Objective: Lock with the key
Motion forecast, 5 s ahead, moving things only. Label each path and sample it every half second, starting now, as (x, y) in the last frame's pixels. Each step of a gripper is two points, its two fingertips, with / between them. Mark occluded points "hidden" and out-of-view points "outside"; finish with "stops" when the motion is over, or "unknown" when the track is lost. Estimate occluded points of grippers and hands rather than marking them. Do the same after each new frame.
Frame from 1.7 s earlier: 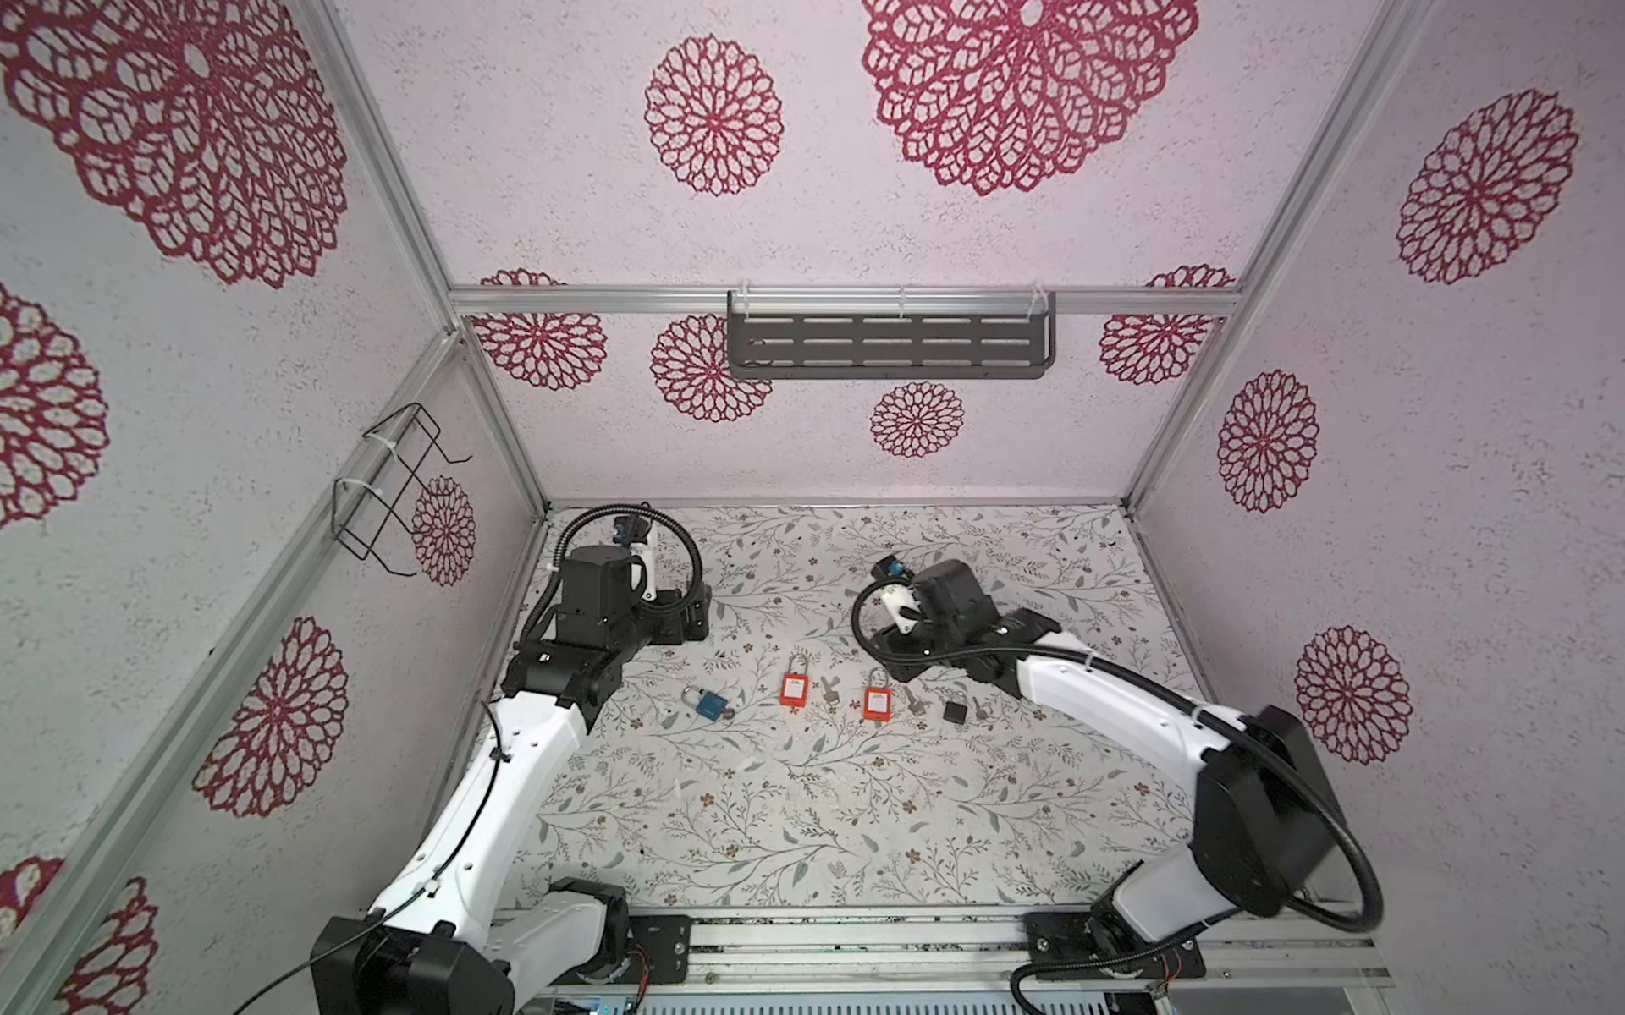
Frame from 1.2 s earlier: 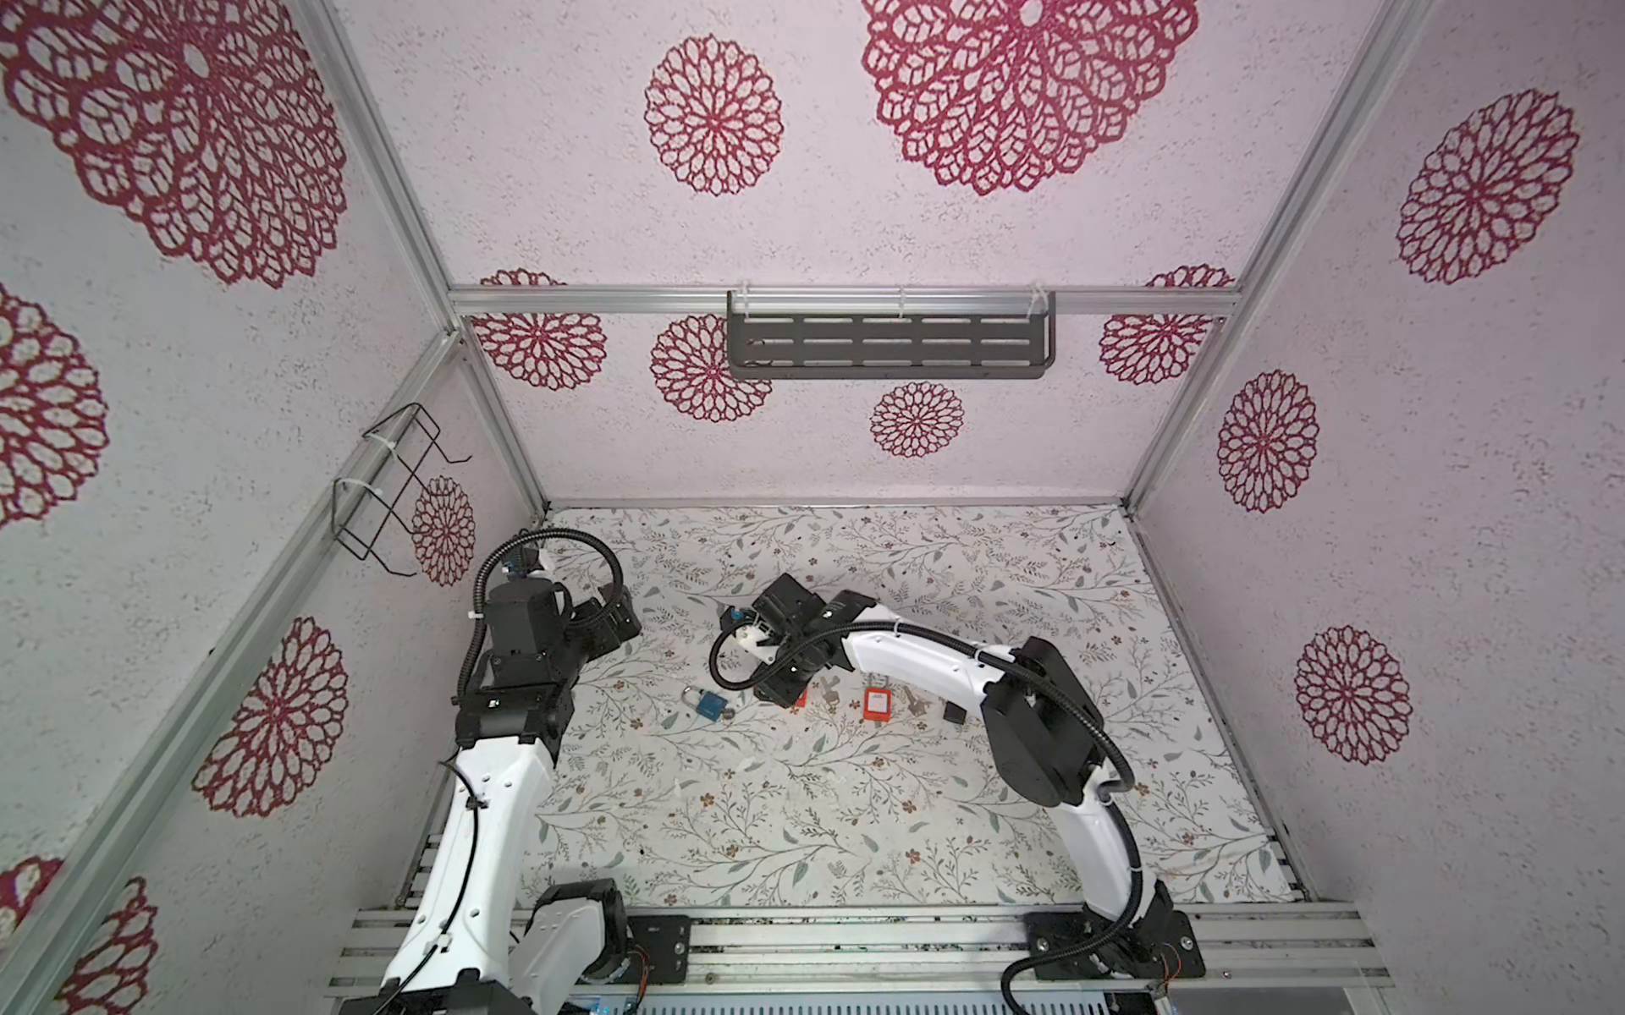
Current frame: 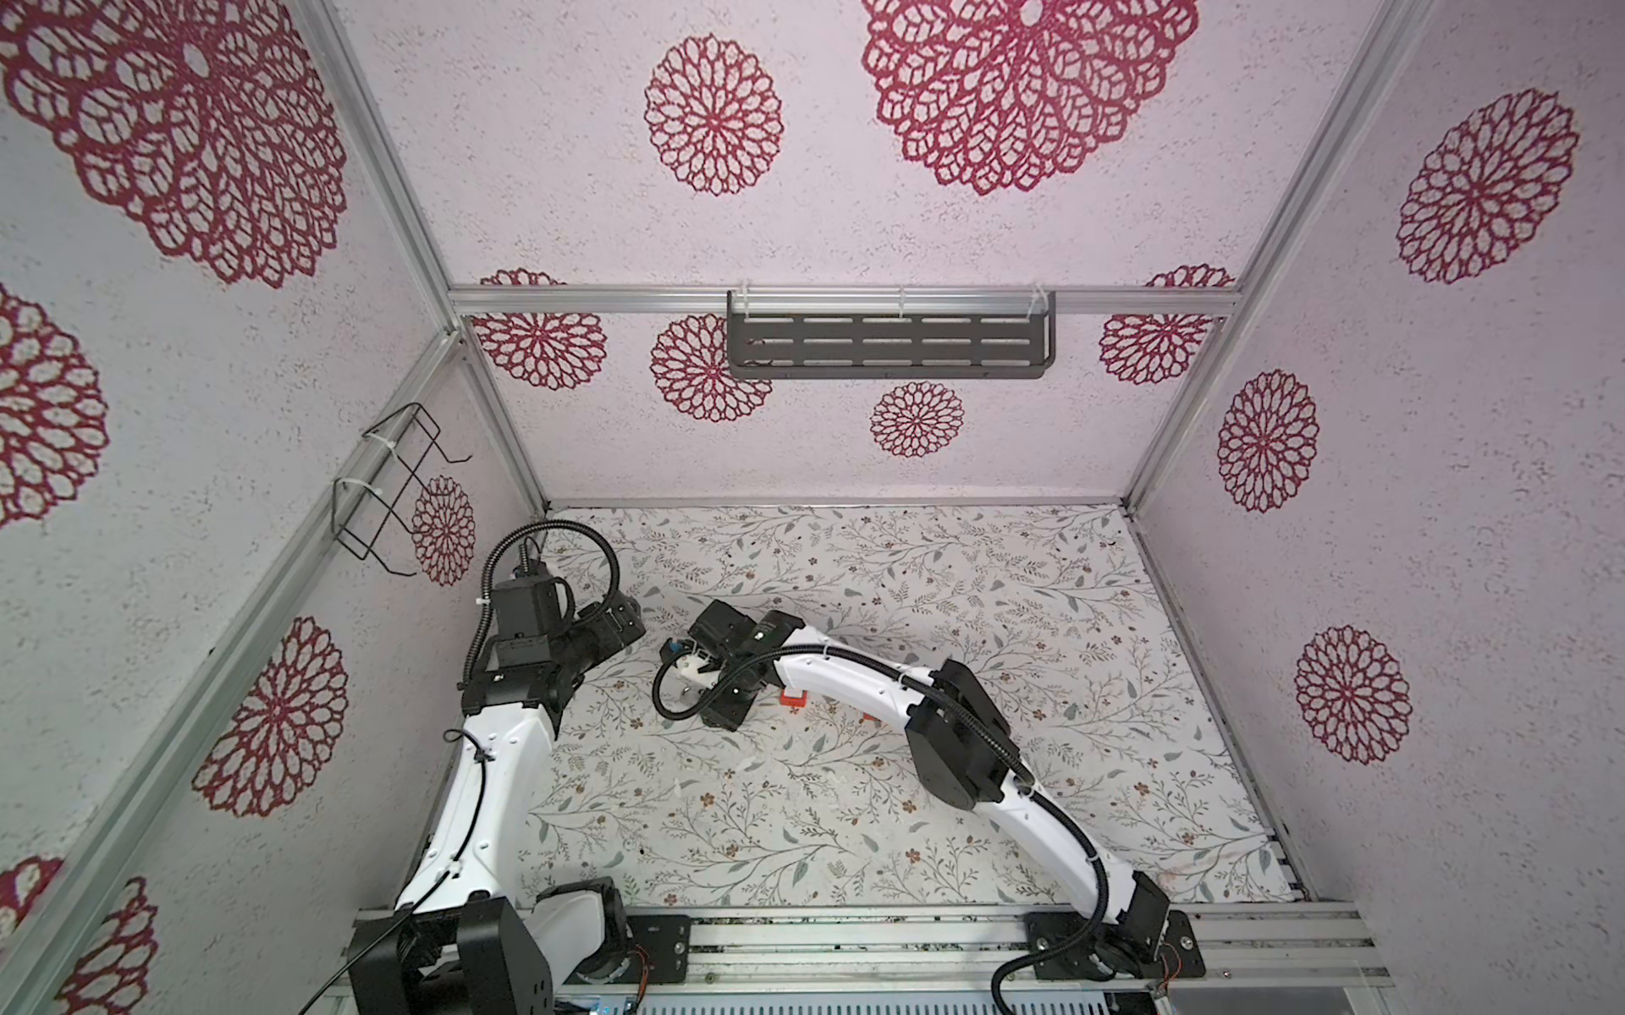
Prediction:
robot's left gripper: (582, 640)/(635, 605) (583, 641)/(636, 606) (586, 646)/(639, 612) (588, 635)/(643, 602) (620, 619)/(662, 597) (727, 638)/(752, 632) (773, 640)/(791, 640) (785, 644)/(799, 644) (794, 643)/(803, 644) stops
robot's right gripper: (708, 721)/(724, 694) (707, 713)/(722, 688) (703, 710)/(713, 691) (719, 713)/(726, 692) (789, 653)/(798, 631) (838, 663)/(847, 639) (835, 667)/(843, 642) (827, 668)/(834, 642) stops

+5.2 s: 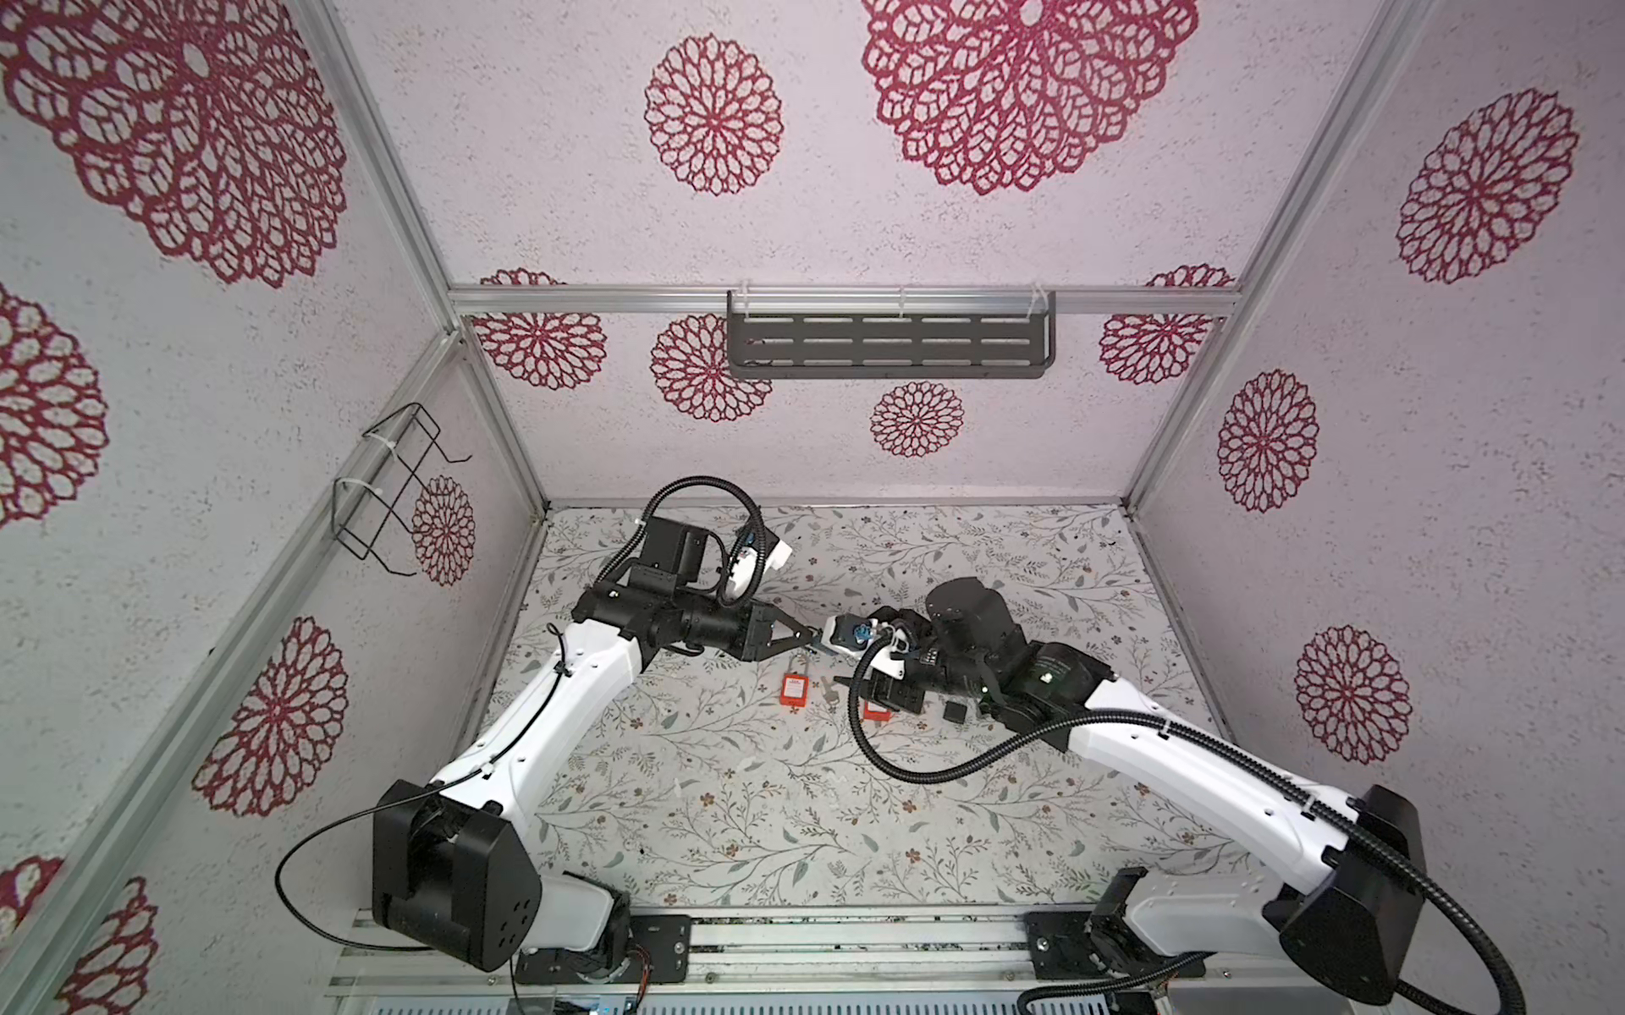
robot's left gripper: (808, 637)/(811, 638) (825, 636)/(827, 639) (835, 651)/(836, 655) (836, 651)/(838, 656) (839, 654)/(840, 659) (841, 655)/(842, 660) (847, 660)/(848, 665) (852, 660)/(853, 666) (856, 657)/(856, 662) (859, 648)/(860, 653) (859, 641)/(860, 646)
robot's right gripper: (839, 677)/(851, 631) (869, 685)/(880, 642) (855, 676)/(864, 639) (852, 675)/(856, 657) (853, 674)/(856, 658) (856, 684)/(858, 673) (860, 688)/(860, 678) (860, 689)/(861, 678) (861, 685)/(862, 675) (862, 675)/(863, 666) (860, 669)/(862, 660)

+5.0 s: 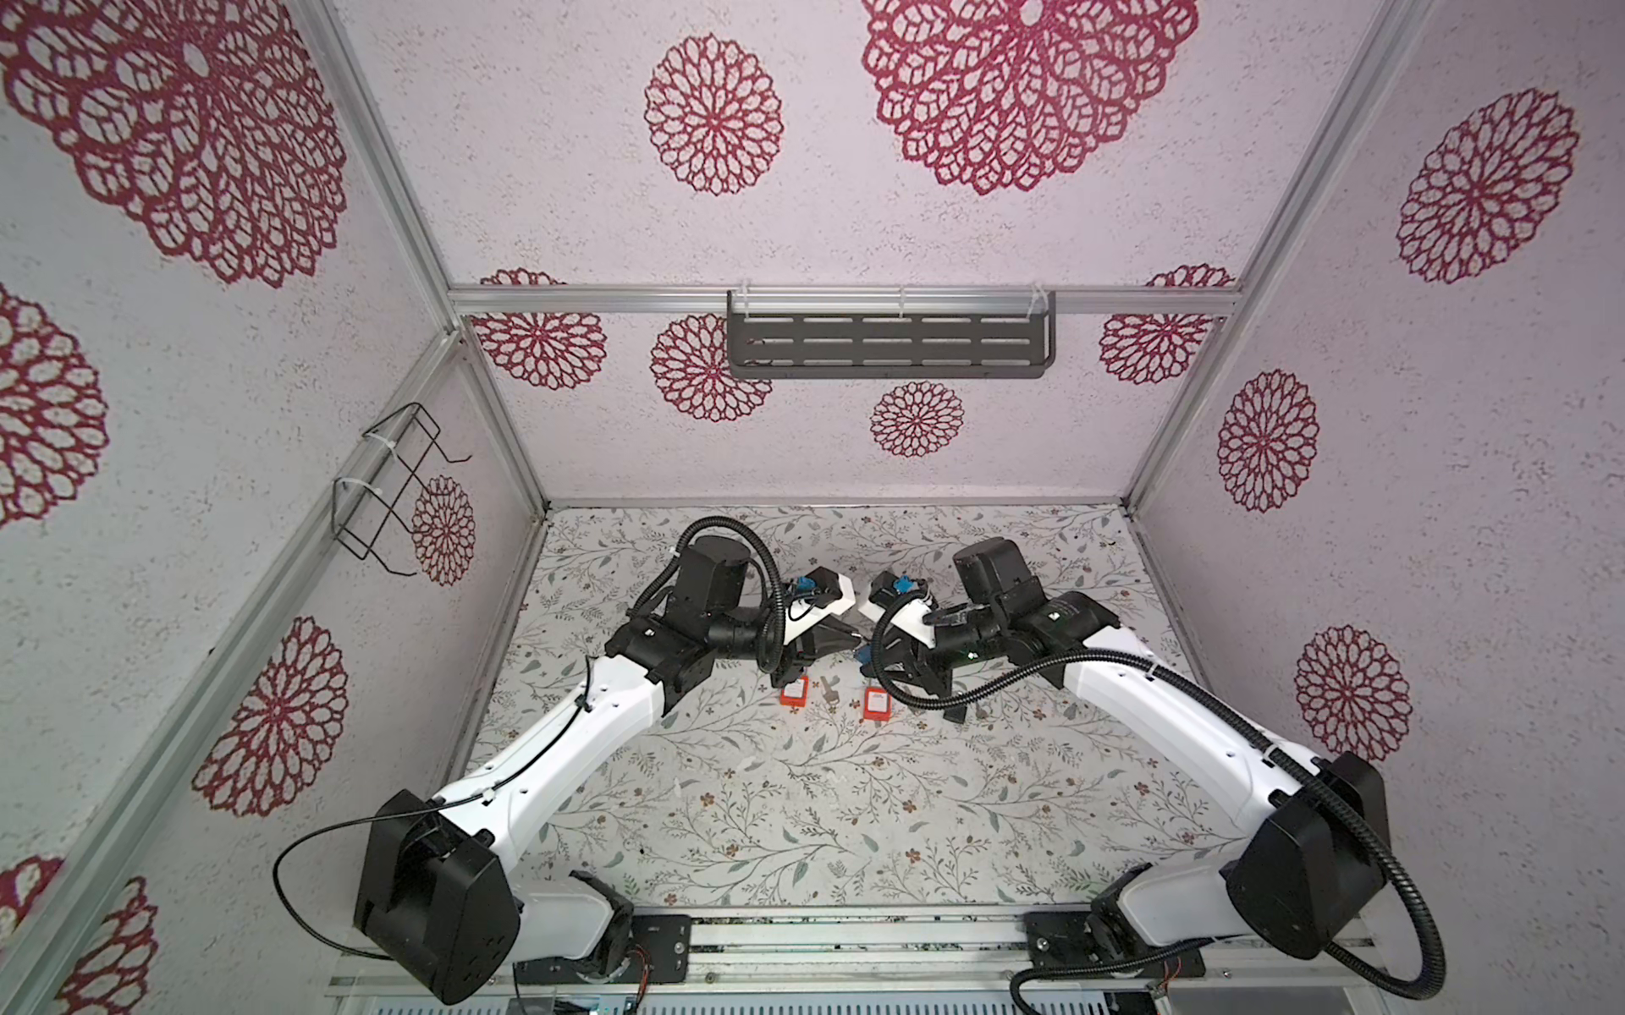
blue padlock: (863, 652) (866, 647) (866, 642) (866, 637) (866, 634) (865, 634) (864, 637) (865, 643) (866, 650) (879, 633) (891, 617)
robot's left gripper: (859, 641)/(860, 646) (862, 636)/(863, 641) (864, 635)/(864, 640) (865, 628)/(866, 633) (867, 626)/(868, 631) (866, 627)/(867, 633) (863, 629)/(863, 635) (856, 675)/(857, 681) (849, 638)/(850, 643) (858, 609)/(858, 614) (867, 604)/(868, 609)
robot's right gripper: (860, 669)/(862, 660) (862, 662)/(863, 653) (864, 656)/(866, 646) (860, 649)/(862, 640) (862, 646)/(864, 637) (862, 646)/(864, 638) (863, 651)/(864, 642) (877, 644)/(881, 602) (900, 677)/(910, 633) (892, 648)/(901, 615) (887, 630)/(890, 613)

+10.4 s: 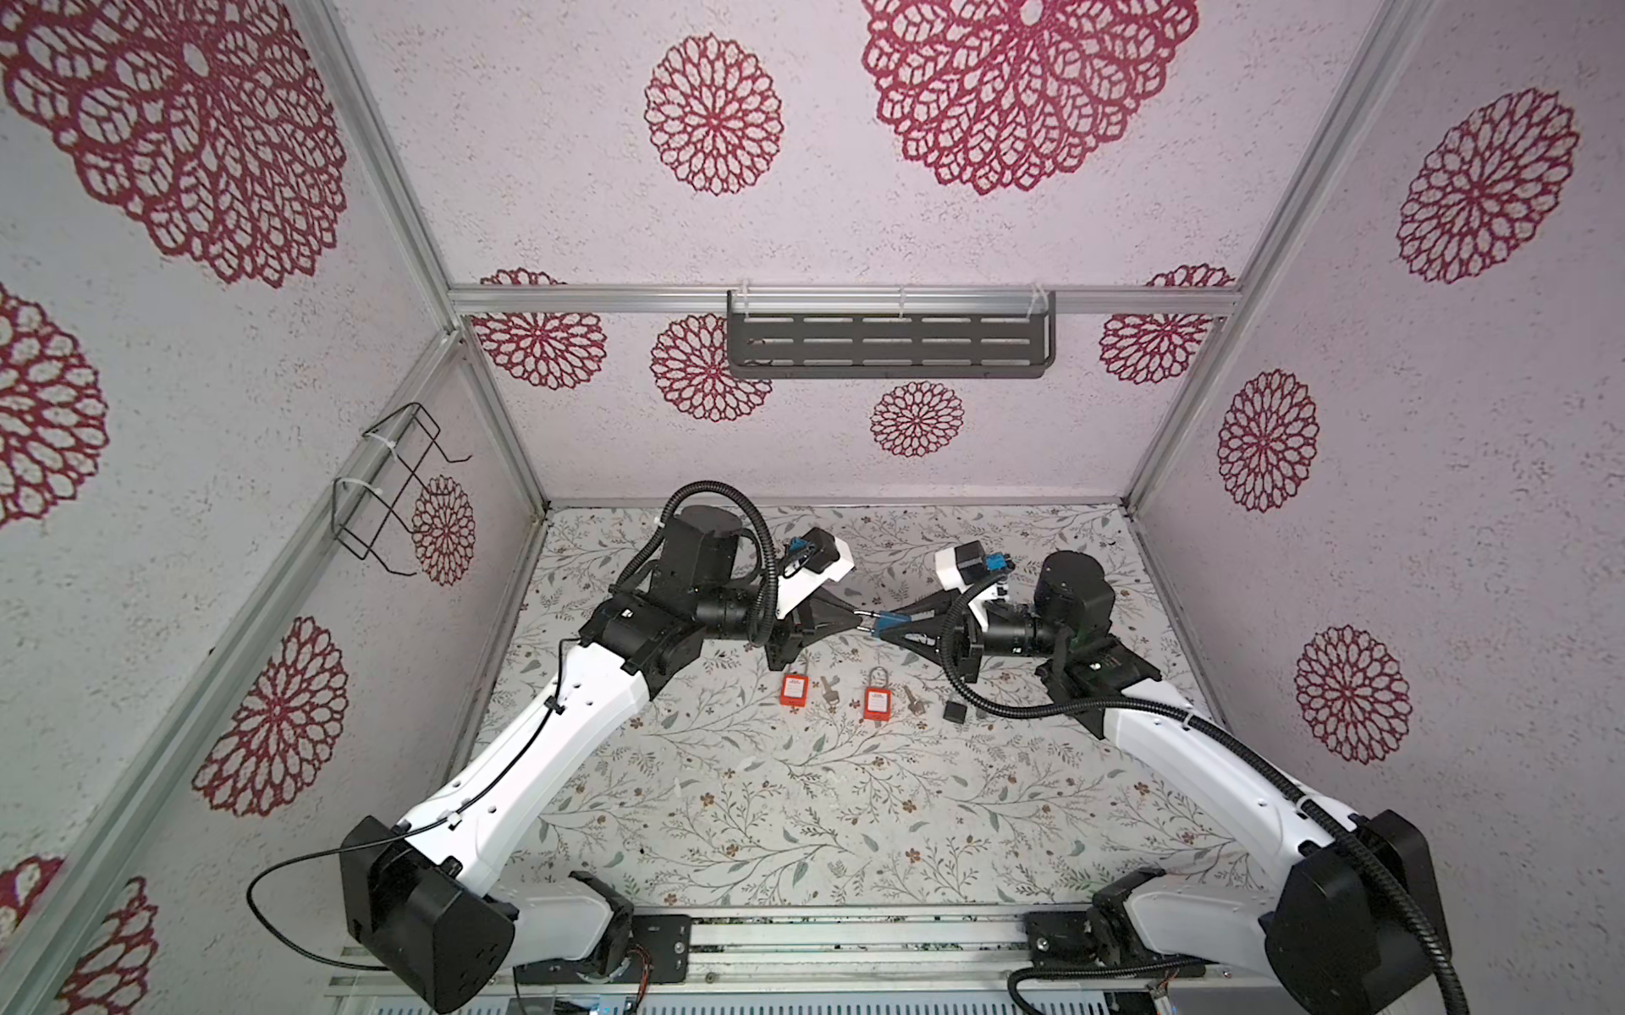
blue padlock: (886, 622) (888, 615) (881, 606) (878, 610) (878, 622) (870, 634) (866, 645) stops
robot's right gripper: (879, 632)/(879, 622) (882, 629)/(883, 619) (872, 617)/(873, 608) (874, 618)/(875, 609) (894, 646)/(901, 612) (918, 671)/(923, 650) (908, 664)/(911, 651) stops

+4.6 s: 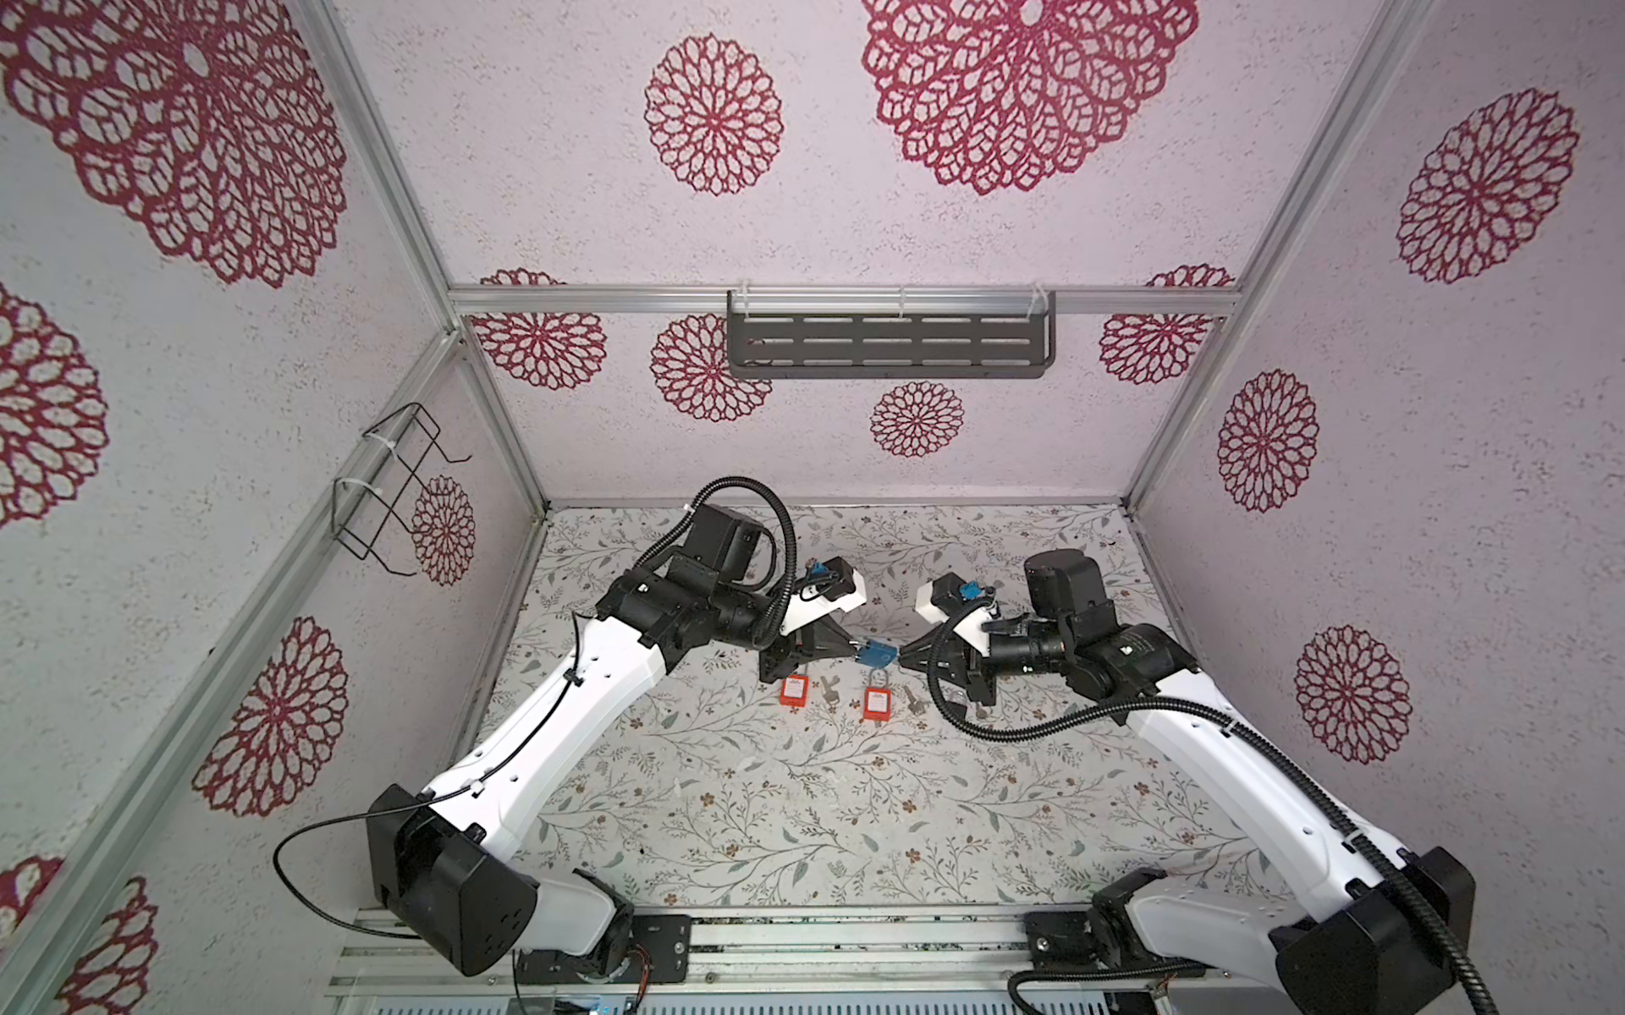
blue padlock: (871, 652) (871, 657) (871, 657) (871, 660) (870, 660) (869, 662) (860, 662) (813, 672) (766, 691) (721, 710) (715, 709)
robot's left gripper: (852, 646)/(853, 651) (851, 648)/(852, 653) (851, 650)/(852, 655) (853, 650)/(853, 655) (852, 651)/(853, 656) (851, 652)/(851, 657) (841, 654)/(841, 659) (800, 658)/(801, 663) (737, 687)/(738, 691) (714, 702)/(715, 706) (708, 701)/(708, 705)
robot's right gripper: (901, 661)/(902, 654) (901, 666)/(903, 649) (903, 665)/(904, 656) (901, 666)/(902, 661) (901, 667)/(901, 666) (904, 669)/(904, 668) (916, 670)/(916, 668) (912, 675)/(912, 674) (893, 665)/(894, 664) (885, 673)/(885, 672) (878, 685)/(879, 684)

